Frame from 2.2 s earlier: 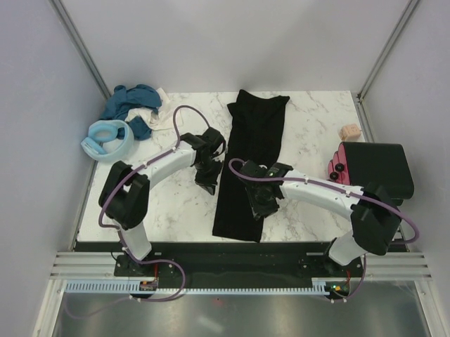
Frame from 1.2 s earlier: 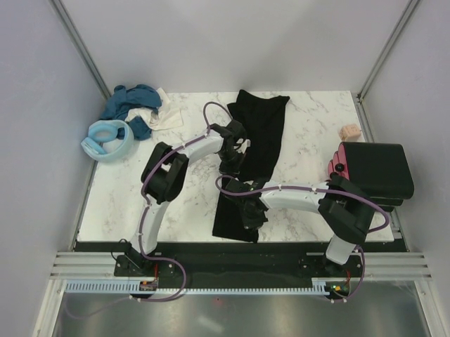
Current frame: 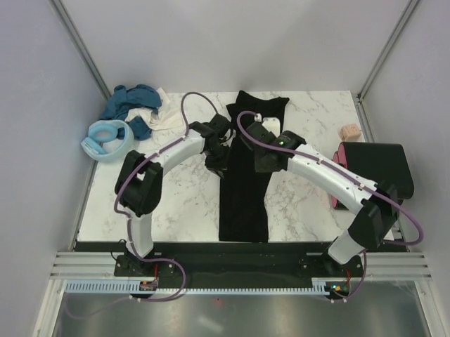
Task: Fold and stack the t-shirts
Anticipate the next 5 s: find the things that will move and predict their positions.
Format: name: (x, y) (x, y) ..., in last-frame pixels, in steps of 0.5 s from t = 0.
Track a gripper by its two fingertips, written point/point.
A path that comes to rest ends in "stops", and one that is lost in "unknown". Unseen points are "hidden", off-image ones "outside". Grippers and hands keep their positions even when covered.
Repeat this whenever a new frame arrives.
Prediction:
black t-shirt: (250, 166) (250, 166) (250, 166) (250, 166) (248, 168) (245, 168) (242, 165) stops
robot's left gripper: (223, 177)/(225, 177) (220, 188)/(222, 189) (228, 195)/(230, 196) (237, 202)/(238, 202) (241, 212)/(241, 212) (241, 212)/(241, 212) (234, 204)/(234, 204) (235, 179)/(235, 179) (211, 204)/(213, 204) (210, 208)/(215, 207) (207, 220)/(212, 218)
robot's right gripper: (262, 168)/(267, 168) (263, 110)/(273, 110) (267, 112)/(277, 113) (266, 117)/(274, 118) (263, 118)/(264, 118) (248, 114)/(255, 116) (248, 113)/(257, 117) (253, 75)/(266, 78) (263, 160)/(277, 164) (262, 212)/(276, 213) (255, 218)/(269, 218)

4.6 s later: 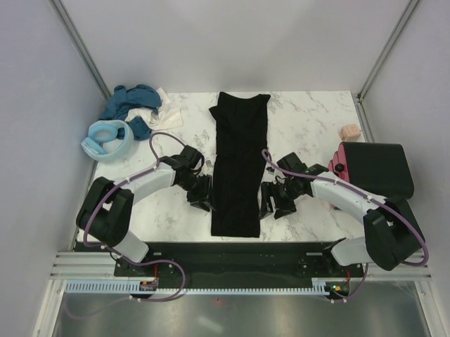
black t-shirt: (239, 164) (239, 164) (239, 164) (239, 164) (238, 164) (238, 165) (237, 166) (238, 166) (238, 165) (238, 158) (239, 145)
robot's left gripper: (210, 209)/(215, 208) (206, 220)/(212, 219) (211, 223)/(217, 221) (210, 224)/(215, 222) (214, 225)/(214, 225) (211, 223)/(211, 223) (211, 226)/(211, 226) (212, 228)/(212, 228) (212, 228)/(212, 228) (219, 207)/(219, 207) (223, 185)/(223, 185)
robot's right gripper: (260, 217)/(273, 217) (253, 217)/(267, 217) (245, 214)/(257, 213) (239, 216)/(249, 215) (243, 217)/(248, 217) (255, 220)/(255, 220) (246, 225)/(256, 226) (252, 230)/(252, 230) (253, 225)/(253, 225) (249, 214)/(249, 214) (251, 184)/(251, 184)

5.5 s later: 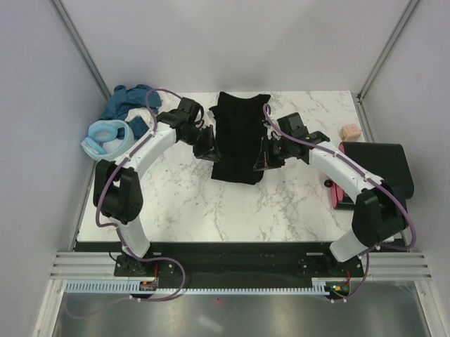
robot's left gripper: (222, 161)/(222, 161) (222, 148)/(222, 148) (225, 137)/(225, 137) (222, 135)/(222, 135) (223, 142)/(223, 142) (223, 140)/(225, 140) (224, 131)/(227, 128) (221, 123)/(224, 120) (217, 138)/(220, 136) (224, 148)/(228, 146) (222, 150)/(226, 148)
robot's right gripper: (254, 169)/(254, 169) (254, 153)/(254, 153) (255, 144)/(255, 144) (255, 138)/(255, 138) (254, 144)/(254, 144) (252, 149)/(256, 149) (257, 134)/(261, 137) (257, 120)/(261, 124) (258, 139)/(264, 143) (249, 150)/(257, 153) (252, 155)/(256, 157)

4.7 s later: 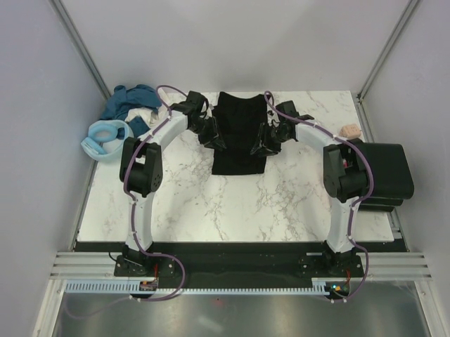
robot's left gripper: (222, 149)/(226, 147) (222, 150)/(225, 149) (231, 160)/(231, 160) (231, 163)/(231, 163) (228, 162)/(228, 162) (221, 155)/(224, 155) (211, 157)/(215, 156) (217, 157)/(221, 156) (226, 158)/(230, 158) (225, 162)/(229, 161) (226, 163)/(228, 162)
robot's right gripper: (252, 153)/(258, 156) (253, 152)/(253, 152) (251, 137)/(251, 137) (253, 126)/(254, 127) (254, 122)/(260, 125) (258, 128)/(266, 130) (265, 160)/(274, 161) (261, 168)/(270, 167) (255, 171)/(264, 171) (253, 166)/(261, 165) (256, 166)/(256, 166)

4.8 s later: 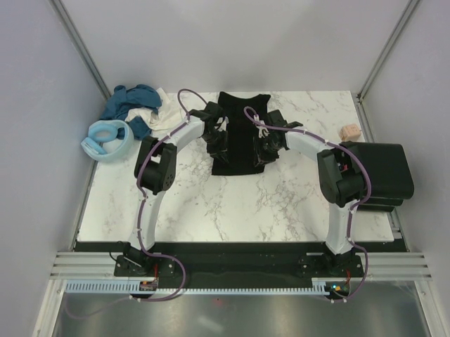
robot's right gripper: (254, 166)/(258, 165) (262, 165)/(262, 165) (268, 164)/(268, 164) (272, 166)/(272, 166) (284, 161)/(287, 161) (266, 150)/(270, 150) (262, 157)/(267, 157) (262, 161)/(267, 161) (264, 162)/(264, 162) (271, 153)/(271, 153) (276, 159)/(281, 159)

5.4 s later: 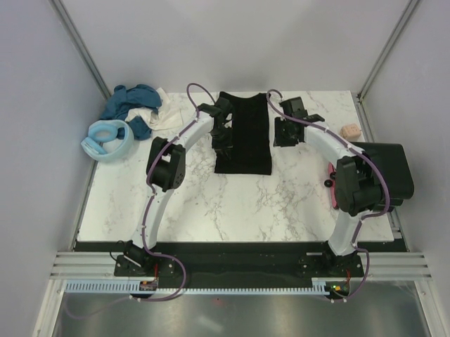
black t-shirt: (242, 134) (242, 134) (243, 133) (242, 133) (242, 134) (242, 143) (243, 164) (238, 182) stops
robot's left gripper: (227, 158)/(230, 158) (227, 147)/(229, 146) (228, 159)/(230, 159) (224, 152)/(227, 151) (228, 172)/(228, 172) (229, 177)/(229, 177) (225, 205)/(225, 205) (220, 226)/(221, 226) (218, 190)/(225, 190) (192, 202)/(199, 201) (187, 215)/(194, 213)
robot's right gripper: (274, 146)/(280, 146) (257, 144)/(261, 144) (255, 140)/(260, 140) (256, 126)/(262, 126) (259, 164)/(260, 164) (261, 171)/(261, 171) (265, 203)/(265, 203) (271, 213)/(275, 212) (274, 197)/(283, 196) (288, 204)/(296, 204) (292, 209)/(300, 210)

